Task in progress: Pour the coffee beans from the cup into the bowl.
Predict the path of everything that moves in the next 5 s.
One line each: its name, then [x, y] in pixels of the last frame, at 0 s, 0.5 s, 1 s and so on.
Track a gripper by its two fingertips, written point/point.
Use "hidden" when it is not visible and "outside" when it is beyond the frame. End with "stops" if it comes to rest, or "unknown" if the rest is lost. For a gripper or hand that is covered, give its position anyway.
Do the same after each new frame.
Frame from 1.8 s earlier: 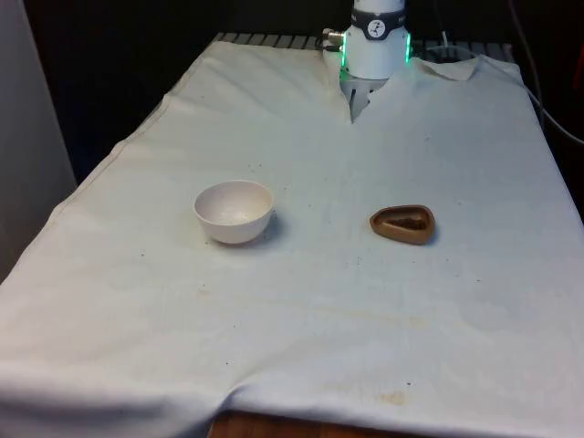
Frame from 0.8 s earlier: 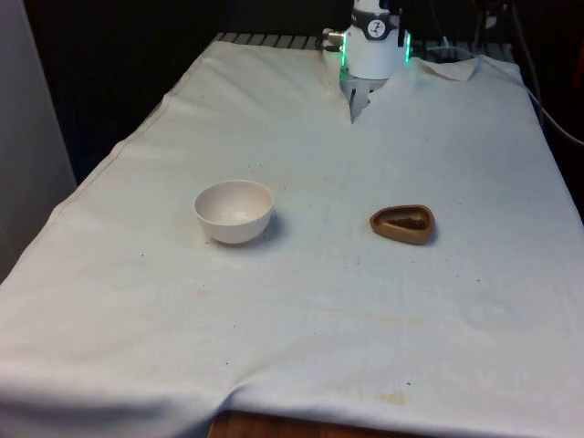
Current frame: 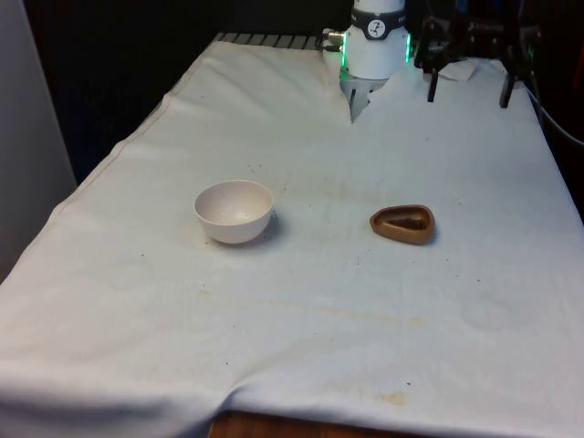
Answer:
black robot gripper: [430, 101]/[503, 107] [447, 133]/[516, 142] [444, 167]/[511, 176] [431, 184]/[497, 194] [418, 201]/[482, 213] [408, 214]/[471, 226] [405, 218]/[467, 231] [404, 220]/[465, 232] [404, 220]/[461, 233] [408, 221]/[455, 233] [413, 222]/[450, 233]

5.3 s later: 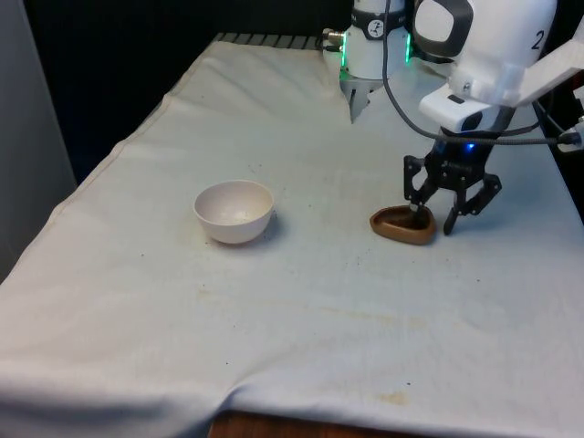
brown wooden cup: [403, 224] [404, 224] [402, 222] [398, 192] [394, 163] [390, 133] [363, 118] [339, 109] [317, 111] [300, 114] [286, 118]
coffee beans: [408, 224] [408, 222] [406, 220] [402, 191] [399, 162] [395, 132] hidden hidden hidden hidden hidden
black robot gripper: [415, 223]/[446, 234] [423, 224]/[435, 232] [422, 223]/[434, 230] [420, 194]/[432, 202] [417, 165]/[429, 175] [414, 136]/[426, 147] [389, 119]/[400, 130] [363, 109]/[375, 122] [342, 110]/[354, 122] [324, 110]/[338, 122] [308, 113]/[322, 123]

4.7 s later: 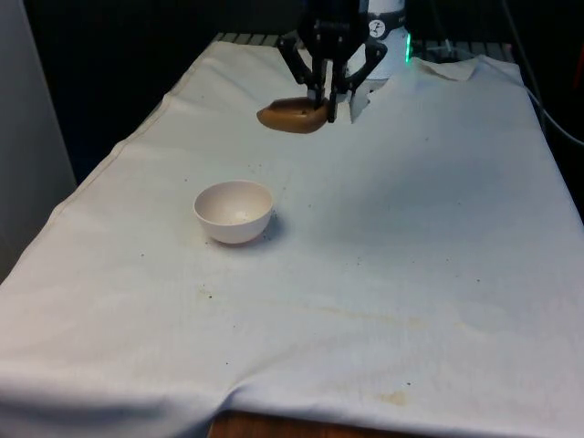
brown wooden cup: [294, 115] [280, 120] [264, 135] [253, 148] [243, 159] [235, 166] [233, 170] [235, 172] [240, 171] [244, 169] [250, 168]
black robot gripper: [318, 110]/[331, 121] [301, 114]/[316, 124] [285, 127]/[298, 136] [271, 137]/[286, 144] [259, 146]/[274, 151] [248, 152]/[262, 156] [245, 155]/[259, 158] [245, 156]/[259, 157] [249, 154]/[262, 154] [252, 151]/[266, 150] [256, 149]/[269, 145]

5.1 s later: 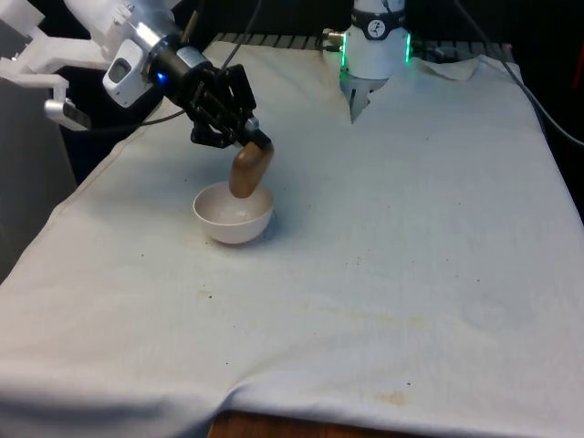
brown wooden cup: [251, 168] [245, 153] [233, 131] [226, 117] [225, 106] [230, 100] [231, 93] [230, 84] [229, 79] [235, 79] [249, 76]
coffee beans: hidden [229, 207] [230, 218] stops
black robot gripper: [256, 149]/[270, 144] [249, 131]/[263, 126] [235, 107]/[247, 101] [226, 90]/[239, 84] [222, 78]/[235, 72] [223, 73]/[236, 65] [223, 66]/[236, 57] [219, 57]/[232, 47] [217, 50]/[229, 40] [225, 50]/[237, 40] [241, 48]/[252, 37]

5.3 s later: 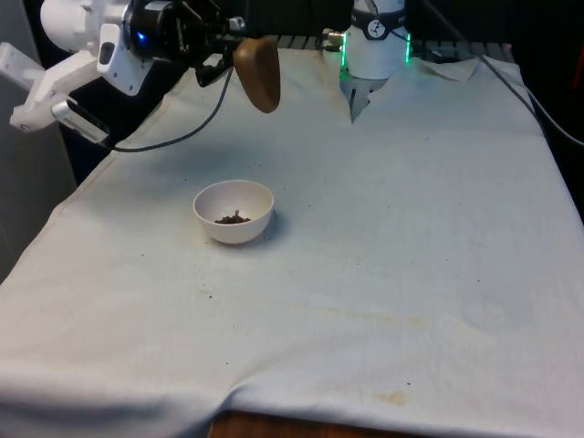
brown wooden cup: [258, 73] [271, 66] [283, 56] [292, 45] [295, 43] [293, 51] [294, 62] [297, 73] [303, 84] [309, 95] [314, 106]
black robot gripper: [251, 44]/[262, 34] [266, 37]/[277, 27] [281, 27]/[291, 18] [292, 16]/[301, 6] [296, 14]/[305, 5] [295, 23]/[305, 14] [298, 35]/[308, 27] [303, 46]/[314, 40] [309, 58]/[320, 52] [314, 71]/[326, 65] [320, 82]/[333, 77]

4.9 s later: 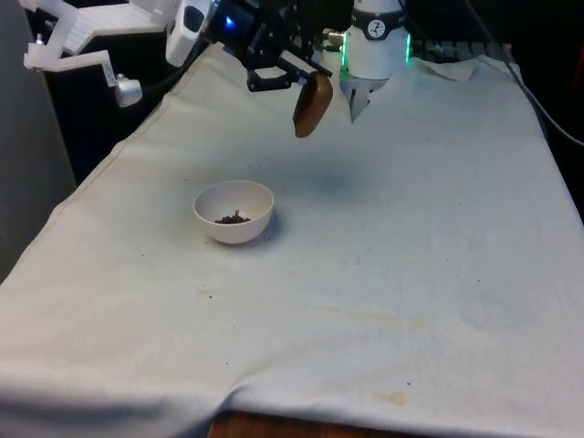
brown wooden cup: [313, 104] [319, 112] [327, 122] [339, 141] [343, 158] [349, 172] [355, 186] [360, 195] stops
black robot gripper: [318, 80]/[331, 75] [326, 90]/[339, 85] [335, 101]/[349, 98] [348, 121]/[363, 118] [352, 141]/[368, 137] [360, 156]/[375, 152] [368, 171]/[382, 168] [375, 181]/[388, 179] [380, 182]/[393, 180] [382, 186]/[394, 184] [380, 189]/[391, 188]

